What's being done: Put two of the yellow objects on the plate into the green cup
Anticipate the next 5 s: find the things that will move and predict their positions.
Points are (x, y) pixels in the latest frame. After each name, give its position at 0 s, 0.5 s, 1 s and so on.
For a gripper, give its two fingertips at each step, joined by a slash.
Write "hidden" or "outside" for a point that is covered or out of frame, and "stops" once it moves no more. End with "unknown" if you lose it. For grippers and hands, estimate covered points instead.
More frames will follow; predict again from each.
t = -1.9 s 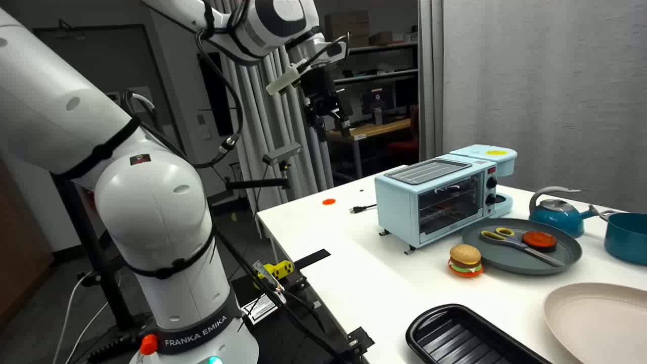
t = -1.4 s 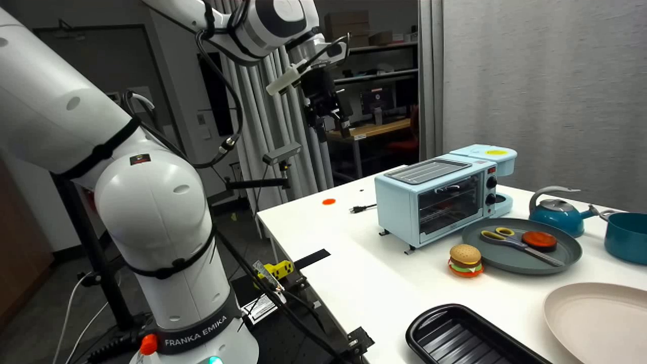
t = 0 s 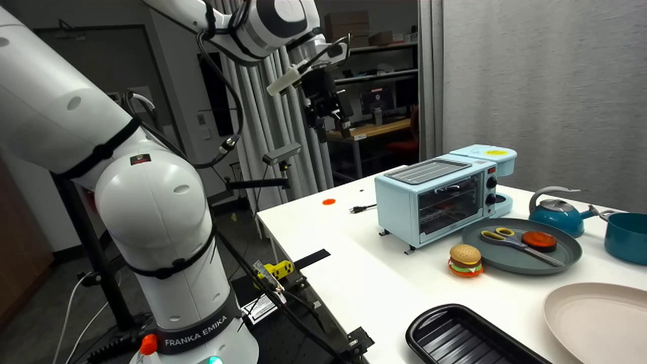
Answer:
gripper: (348, 137)/(326, 141) (382, 135)/(360, 140) (460, 141)/(431, 146) (527, 155)/(492, 159) (555, 158)/(517, 163) (556, 158)/(518, 163) (583, 171)/(540, 176) (634, 214)/(582, 210) (634, 269)/(592, 250) outside/(614, 276) outside/(635, 290)

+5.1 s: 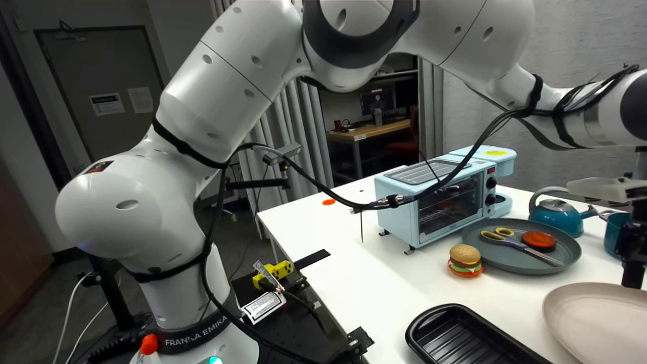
gripper: outside/(635, 290) outside/(632, 293) outside/(636, 317) outside outside/(637, 345) outside/(638, 352) outside/(643, 357) outside outside outside outside

